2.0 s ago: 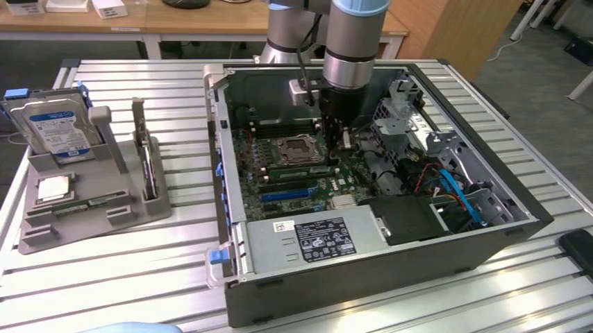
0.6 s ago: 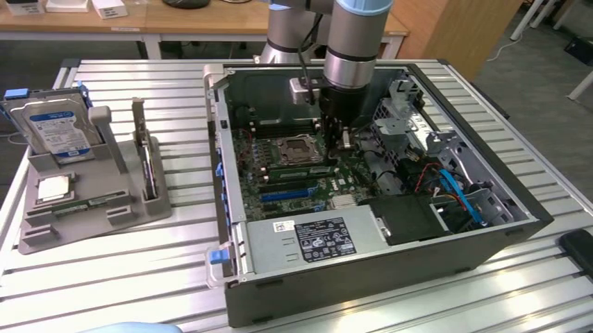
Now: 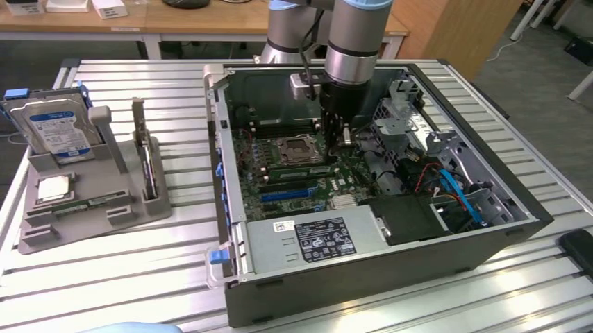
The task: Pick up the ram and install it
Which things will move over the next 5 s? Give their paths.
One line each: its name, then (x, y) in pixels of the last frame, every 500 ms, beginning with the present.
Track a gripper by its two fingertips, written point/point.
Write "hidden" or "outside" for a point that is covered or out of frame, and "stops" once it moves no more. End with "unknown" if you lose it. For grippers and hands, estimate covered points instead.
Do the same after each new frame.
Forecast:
gripper: (326, 162)/(326, 162) (324, 162)/(324, 162) (320, 162)/(320, 162) (314, 163)/(314, 163) (309, 163)/(309, 163) (305, 164)/(305, 164) (301, 165)/(301, 165) (298, 166)/(298, 167) (293, 167)/(293, 168) stops

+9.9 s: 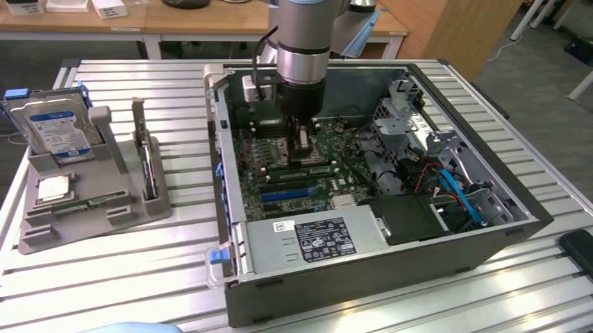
gripper: (291, 168)/(291, 168) (292, 164)/(292, 164) (293, 159)/(293, 159) (294, 154)/(294, 154) (296, 149)/(296, 149) (299, 144)/(299, 144) (302, 140)/(302, 140) (306, 135)/(306, 135) (308, 131)/(309, 131) stops

